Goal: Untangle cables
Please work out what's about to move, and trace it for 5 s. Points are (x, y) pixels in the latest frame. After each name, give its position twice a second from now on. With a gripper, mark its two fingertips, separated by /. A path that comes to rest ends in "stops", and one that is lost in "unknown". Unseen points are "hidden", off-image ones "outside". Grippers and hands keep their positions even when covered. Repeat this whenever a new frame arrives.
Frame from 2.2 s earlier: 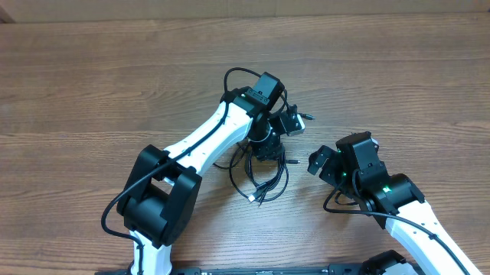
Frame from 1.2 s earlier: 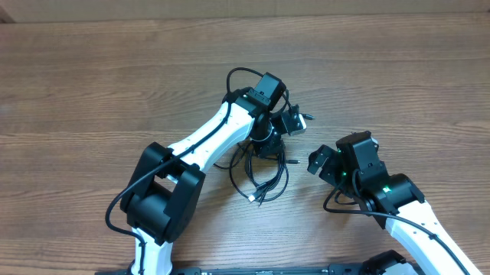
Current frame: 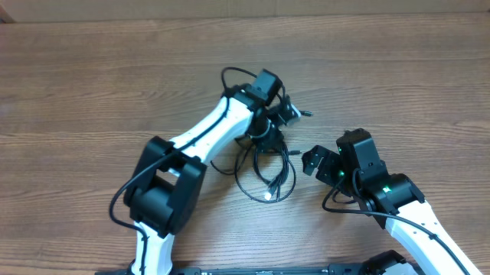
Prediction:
short black cable: (262, 162) (266, 157) (270, 152) (270, 153) (266, 164) stops
black cable with large silver USB plug: (259, 164) (262, 160) (265, 155) (265, 156) (260, 164) stops
coiled black cable: (269, 170) (274, 163) (279, 157) (282, 156) (282, 164) stops
robot's left gripper: (272, 140)/(272, 140) (274, 102)/(274, 102) (275, 126)/(275, 126) (288, 134)/(288, 134) (269, 114)/(269, 114) (250, 127)/(255, 130) (243, 140)/(266, 142) (246, 154)/(267, 154) (256, 153)/(267, 153) (264, 154)/(267, 154) (268, 151)/(268, 151)
robot's right gripper: (305, 159)/(337, 174) (281, 152)/(310, 156) (269, 147)/(293, 145) (289, 156)/(320, 161) (298, 162)/(332, 169) (304, 159)/(337, 172) (307, 159)/(339, 175) stops

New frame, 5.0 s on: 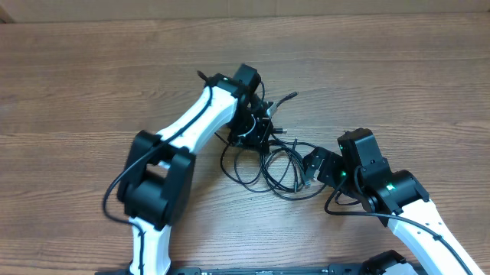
short black cable: (269, 163) (265, 139) (270, 147) (273, 151) (276, 150) (278, 149) (256, 140) (228, 128) (206, 126) (212, 161) (213, 168)
black cable with large silver USB plug: (263, 163) (260, 141) (265, 151) (269, 155) (271, 151) (274, 146) (257, 139) (235, 132) (219, 130) (221, 149) (222, 153)
coiled black cable: (286, 163) (281, 143) (283, 145) (284, 149) (283, 156) (282, 163) (291, 168) (303, 172) (313, 176) stops
robot's left gripper: (268, 151)/(268, 151) (260, 123)/(260, 123) (265, 134)/(265, 134) (286, 144)/(286, 144) (287, 144)/(287, 144) (269, 124)/(269, 124) (228, 98)/(228, 98) (159, 64)/(159, 65) (125, 72)/(125, 72) (119, 112)/(148, 91) (141, 128)/(175, 121)
robot's right gripper: (307, 163)/(340, 178) (279, 158)/(308, 159) (264, 153)/(285, 141) (281, 140)/(308, 145) (288, 150)/(318, 159) (295, 160)/(326, 170) (303, 162)/(336, 174) (316, 154)/(346, 173) (322, 147)/(350, 170) (318, 147)/(346, 167) (298, 139)/(324, 152)

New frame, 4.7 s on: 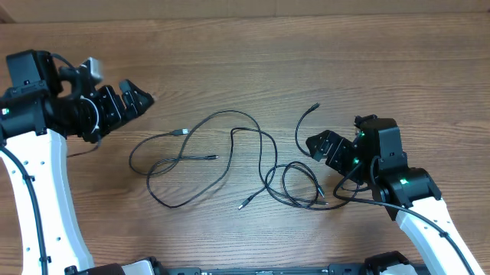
short black cable: (213, 168) (213, 168) (213, 168) (213, 168) (213, 168) (212, 167) (222, 167) (245, 154) (262, 115) (301, 91) (389, 111)
robot's left gripper: (124, 120)/(154, 101) (141, 133)/(178, 129) (117, 130)/(159, 129) stops
robot's right gripper: (309, 143)/(338, 159) (286, 143)/(311, 157) (250, 150)/(274, 163) (221, 156)/(245, 167) (210, 151)/(229, 161) (209, 165)/(210, 165) (209, 161)/(209, 161) (245, 125)/(245, 125) (256, 66)/(256, 66) (295, 19)/(295, 19) (458, 18)/(458, 18)

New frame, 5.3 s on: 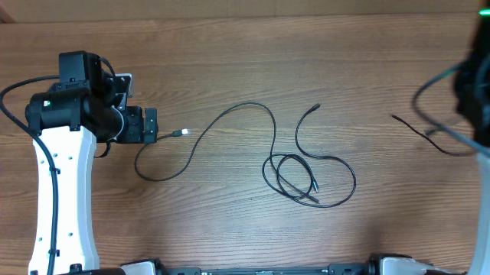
short black cable: (452, 134) (479, 182) (482, 170) (484, 160) (484, 160) hidden hidden (484, 160) stops
robot's right gripper: outside outside outside outside outside (418, 86)/(443, 109) (323, 83)/(352, 77) (276, 95)/(297, 84) (256, 116)/(276, 106) (243, 126)/(255, 118) (257, 135)/(257, 135)

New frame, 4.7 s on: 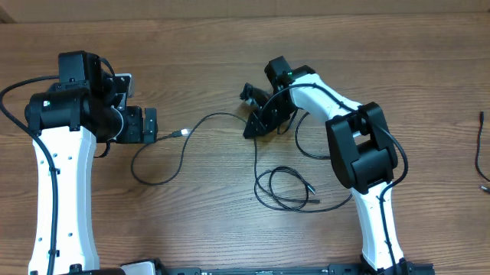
black cable with large silver USB plug: (220, 156) (222, 153) (244, 99) (295, 66) (398, 58) (453, 101) (482, 134) (475, 141) (463, 134) stops
robot's right gripper: (247, 134)/(248, 134) (263, 120)/(263, 120) (275, 51)/(275, 51) outside outside outside outside outside outside outside (451, 55)/(471, 81)

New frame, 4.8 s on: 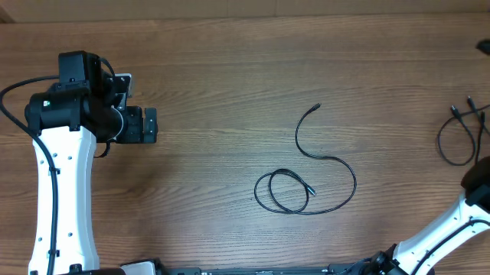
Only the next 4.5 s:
coiled black cable: (305, 177) (305, 177) (305, 177) (305, 177) (305, 177) (305, 177) (305, 177) (306, 156) (308, 120) (310, 84)
robot's right gripper: (476, 46)/outside (440, 65)/(467, 92) (385, 105)/(422, 124) (310, 153)/(347, 159) (264, 188)/(297, 186) (253, 196)/(283, 189) (256, 197)/(278, 192) (255, 197)/(265, 194) (280, 180)/(280, 180) (319, 59)/(319, 59)

